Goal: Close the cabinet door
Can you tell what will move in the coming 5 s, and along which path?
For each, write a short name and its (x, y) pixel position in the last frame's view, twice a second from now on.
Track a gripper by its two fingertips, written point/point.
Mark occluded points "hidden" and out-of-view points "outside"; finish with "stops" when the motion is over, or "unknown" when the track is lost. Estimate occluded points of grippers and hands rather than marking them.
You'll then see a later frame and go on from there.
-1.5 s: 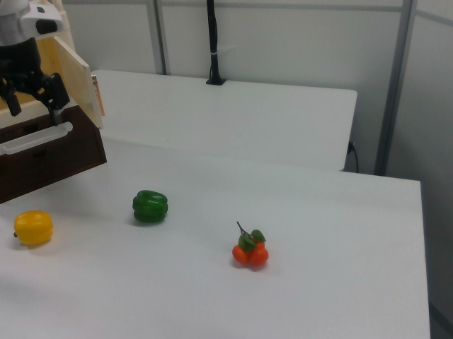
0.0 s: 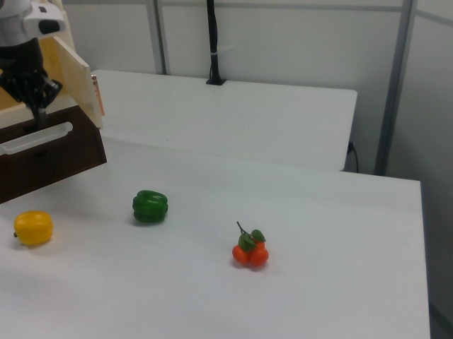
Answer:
cream cabinet door: (78, 81) (78, 81) (78, 81) (77, 82) (74, 83) (48, 87) (37, 84) (26, 82) (17, 80) stops
gripper: (42, 122)/(42, 122) (79, 89)/(79, 89) (109, 71)/(109, 70) (123, 77)/(123, 77) (109, 88)/(109, 88) (87, 96)/(86, 96) (43, 97)/(43, 97) (4, 94)/(4, 94) outside outside outside

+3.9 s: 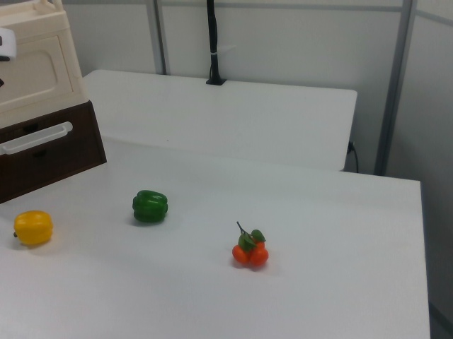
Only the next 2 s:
gripper: outside outside outside (24, 137)/outside (40, 136)/(10, 122)

